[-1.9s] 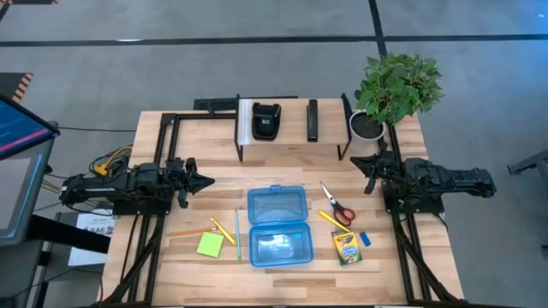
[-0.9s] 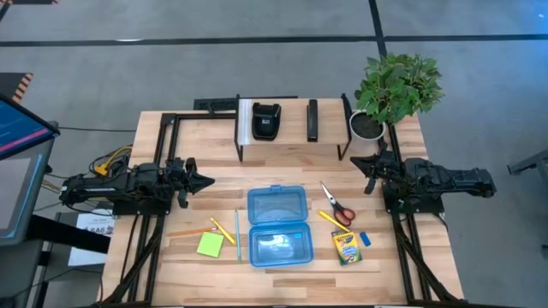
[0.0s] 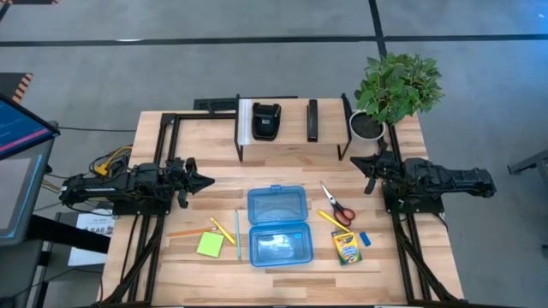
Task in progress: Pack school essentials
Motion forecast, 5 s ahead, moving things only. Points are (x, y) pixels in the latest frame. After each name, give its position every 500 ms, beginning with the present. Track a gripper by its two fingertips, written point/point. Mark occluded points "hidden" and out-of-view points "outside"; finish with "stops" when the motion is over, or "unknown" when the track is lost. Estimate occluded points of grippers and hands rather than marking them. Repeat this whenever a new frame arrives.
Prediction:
robot's left gripper: (215, 181)/(215, 181) (215, 181)/(215, 181) (215, 181)/(215, 181) (215, 181)/(215, 181) (215, 181)/(215, 181) (215, 181)/(215, 181) (215, 181)/(215, 181) (215, 181)/(215, 181) (214, 172)/(214, 172) stops
robot's right gripper: (350, 159)/(350, 158) (350, 159)/(350, 158) (350, 159)/(350, 158) (350, 159)/(350, 157) (354, 151)/(354, 150) (335, 158)/(336, 156) (333, 186)/(334, 180) (335, 210)/(337, 203) (335, 218)/(337, 209) (330, 222)/(332, 214) (327, 221)/(329, 213)

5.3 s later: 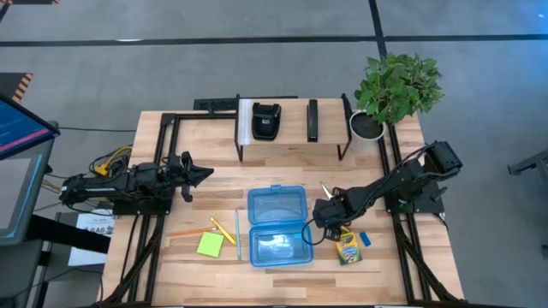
yellow marker: (334, 222) (334, 219) (333, 218) hidden hidden (330, 223) (324, 217) hidden hidden hidden hidden
robot's left gripper: (214, 171)/(214, 171) (214, 169)/(214, 169) (214, 170)/(214, 170) (214, 172)/(214, 172) (214, 173)/(214, 173) (214, 173)/(214, 173) (214, 172)/(214, 172) (214, 172)/(214, 172) (214, 174)/(214, 174) (214, 174)/(214, 174) (214, 184)/(214, 184)
robot's right gripper: (328, 220)/(329, 213) (329, 216)/(329, 216) (322, 214)/(322, 213) (330, 221)/(331, 215) (335, 222)/(334, 216) (336, 216)/(336, 215) (331, 214)/(331, 214) (300, 231)/(300, 230) (288, 239)/(287, 238) (289, 241)/(287, 231) (287, 235)/(285, 225)

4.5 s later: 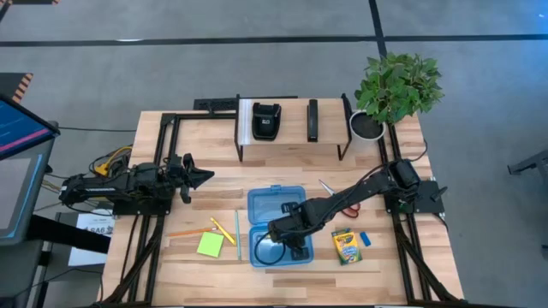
yellow marker: (223, 231) (223, 231) (223, 231) (223, 231) (222, 231) (222, 231) (227, 225) (245, 228) (257, 233) (268, 238) (277, 242)
robot's left gripper: (214, 174)/(214, 174) (214, 184)/(214, 184) (224, 210)/(223, 213) (228, 228)/(224, 237) (231, 232)/(228, 242) (231, 235)/(229, 239) (232, 225)/(231, 225) (262, 234)/(262, 234) (283, 236)/(282, 238) (285, 232)/(284, 241) (273, 232)/(271, 239)
robot's right gripper: (289, 241)/(287, 231) (287, 235)/(285, 225) (295, 234)/(293, 223) (301, 237)/(299, 226) (299, 234)/(297, 223) (298, 234)/(297, 223) (298, 234)/(296, 223) (301, 231)/(299, 221) (313, 228)/(312, 217) (314, 228)/(312, 218) (330, 207)/(332, 198)

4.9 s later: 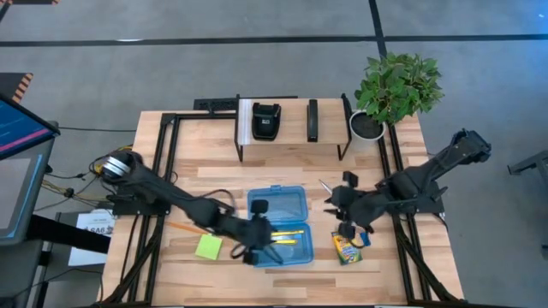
robot's left gripper: (277, 231)/(275, 239) (255, 226)/(253, 233) stops
robot's right gripper: (325, 211)/(327, 202) (341, 203)/(345, 196) (347, 203)/(354, 193) (346, 210)/(352, 200) (345, 209)/(351, 200) (345, 208)/(350, 198) (343, 204)/(348, 193) (332, 205)/(336, 194) (336, 209)/(341, 196) (336, 209)/(340, 198) (336, 200)/(337, 197)

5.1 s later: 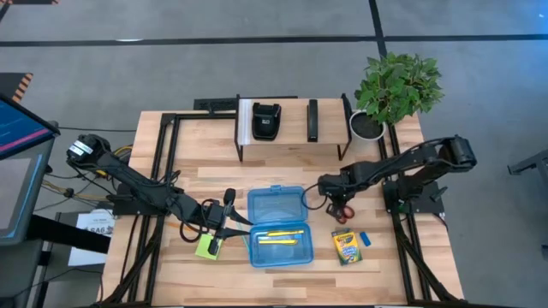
robot's right gripper: (336, 199)/(337, 197) (336, 199)/(337, 195) (344, 206)/(342, 199) (350, 202)/(345, 189) (348, 199)/(341, 187) (342, 200)/(334, 187) (336, 201)/(328, 189) (333, 207)/(325, 195) (328, 211)/(322, 201) (330, 210)/(326, 204) (337, 204)/(335, 198)

